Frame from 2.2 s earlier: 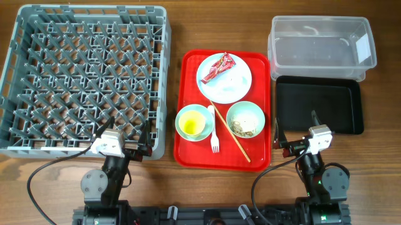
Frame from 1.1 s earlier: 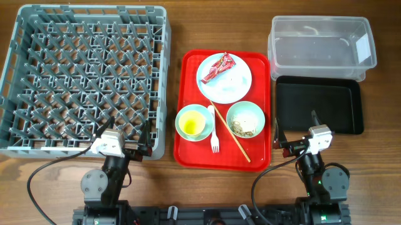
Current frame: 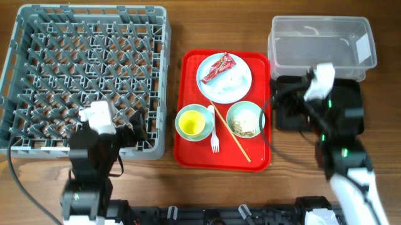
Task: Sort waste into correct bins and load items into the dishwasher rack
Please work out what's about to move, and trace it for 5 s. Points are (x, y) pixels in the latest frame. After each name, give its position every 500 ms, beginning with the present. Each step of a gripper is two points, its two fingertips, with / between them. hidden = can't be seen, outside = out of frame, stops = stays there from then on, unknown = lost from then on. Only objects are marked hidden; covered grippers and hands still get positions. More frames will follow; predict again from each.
crumpled white napkin: (229, 83) (229, 83) (230, 84) (253, 69) (300, 38) (311, 58) stops
red wrapper: (219, 67) (219, 67) (219, 67) (219, 67) (219, 67) (219, 67) (219, 67) (219, 72) (238, 66) (283, 36) (291, 49)
robot's left gripper: (109, 111)/(141, 109) (110, 103)/(141, 99) stops
robot's right gripper: (271, 81)/(301, 77) (251, 52)/(276, 51) (226, 73)/(248, 77) (233, 82)/(235, 83) (302, 27)/(319, 37) (260, 10)/(284, 14) (211, 21)/(242, 24) (213, 62)/(234, 68) (227, 74)/(227, 74) (292, 18)/(292, 18) (286, 29)/(308, 37)

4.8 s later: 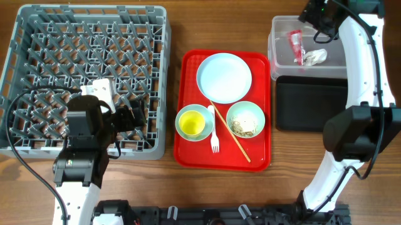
red wrapper: (296, 46) (283, 52) (283, 52) (283, 52) (283, 52) (283, 52) (283, 52) (283, 52) (283, 52) (283, 52) (283, 49)
pale green bowl: (246, 119) (246, 119) (246, 119) (246, 119) (252, 114) (274, 97) (289, 89) (294, 94) (313, 91) (328, 86) (311, 78)
rice and food scraps: (244, 124) (244, 124) (244, 124) (244, 124) (251, 118) (272, 101) (289, 95) (298, 103) (302, 105) stops
robot's right gripper: (303, 16)/(324, 26) (288, 48)/(310, 56) (249, 88)/(273, 88) (220, 112)/(237, 112) (227, 114)/(229, 114) (234, 109)/(234, 109) (289, 76)/(289, 76) (297, 84)/(297, 84) (321, 80)/(321, 80) (346, 76)/(346, 76) (314, 68)/(314, 68)

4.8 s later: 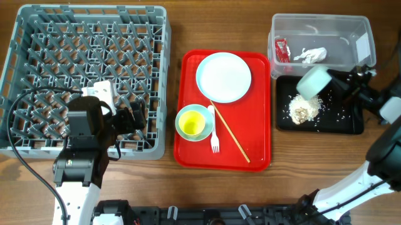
pale green bowl: (314, 83) (306, 71) (245, 74) (230, 80) stops
yellow cup: (192, 123) (192, 123) (192, 123) (192, 123) (192, 123) (195, 114) (198, 95) (196, 65) (188, 69) (182, 76) (182, 76)
robot's left gripper: (111, 107)/(142, 103) (111, 107)/(142, 103) (111, 107)/(142, 103) (111, 107)/(142, 103) (111, 107)/(142, 103) (111, 107)/(142, 103) (119, 100)/(149, 97) (162, 66)/(177, 77) (172, 66)/(180, 88) (173, 67)/(179, 89) (174, 70)/(179, 89)
robot's right gripper: (326, 71)/(325, 71) (309, 62)/(309, 62) (232, 70)/(232, 70) (216, 93)/(223, 90) (206, 103)/(216, 99) (204, 122)/(207, 121) (217, 77)/(217, 77) (205, 66)/(205, 66) (198, 69)/(198, 69) (190, 78)/(190, 78) (190, 78)/(190, 78)

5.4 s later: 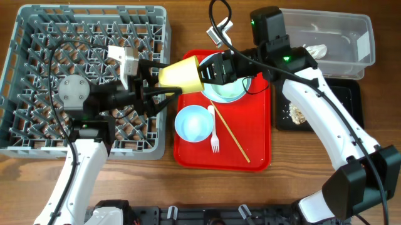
yellow cup: (181, 76) (177, 73) (173, 71) (151, 79) (130, 86) (108, 93) (108, 94) (107, 94) (107, 95) hidden (105, 96)
robot's left gripper: (175, 69)/(180, 90) (179, 72)/(182, 89) (167, 71)/(170, 81) (134, 69)/(143, 69) (99, 95)/(113, 88) (100, 102)/(113, 94) (101, 105)/(115, 97) (89, 117)/(117, 101) (98, 101)/(126, 87) (146, 131)/(152, 129) (146, 146)/(148, 146)
robot's right gripper: (190, 78)/(190, 78) (190, 78)/(190, 78) (191, 74)/(194, 75) (230, 65)/(240, 69) (274, 69)/(289, 73) (276, 70)/(292, 74) (276, 70)/(292, 74) stops

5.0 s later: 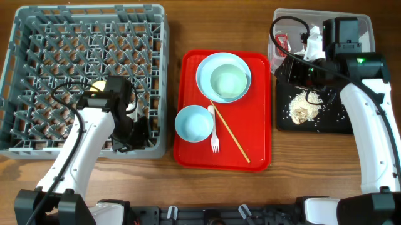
light blue bowl: (194, 123) (194, 123) (194, 123) (196, 123) (195, 114) (161, 69) (117, 19) (115, 27) (112, 35) (109, 40) (107, 42)
white plastic fork: (214, 129) (214, 129) (214, 129) (215, 129) (220, 129) stops
robot's left gripper: (146, 146)/(148, 146) (140, 141)/(150, 138) (162, 91)/(178, 89) (204, 112)/(221, 115) (216, 123)/(216, 124) (171, 56)/(171, 56) (127, 8)/(127, 8) (122, 17)/(122, 17) (108, 30)/(108, 30) (87, 49)/(86, 32) (82, 48)/(90, 29)
robot's right gripper: (276, 73)/(292, 77) (276, 73)/(293, 77) (270, 69)/(299, 76) (270, 70)/(299, 77) (270, 70)/(299, 77) stops

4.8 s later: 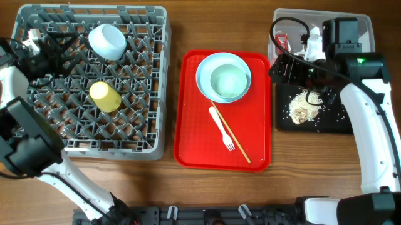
pale green bowl: (229, 81) (229, 81) (229, 81) (229, 81) hidden (139, 34) (132, 47) (132, 49) (136, 50) (130, 53) (124, 63)
robot's left gripper: (80, 56)/(79, 36) (138, 49)/(161, 38) (224, 66)/(251, 74) (237, 87)/(238, 87) (211, 40)/(211, 40) (143, 27)/(143, 27) (132, 38)/(132, 38) (132, 38)/(132, 38) (132, 36)/(132, 35) (124, 40)/(124, 39) (100, 52)/(104, 43)
robot's right gripper: (270, 72)/(299, 80) (297, 69)/(327, 85) (324, 73)/(351, 94) stops

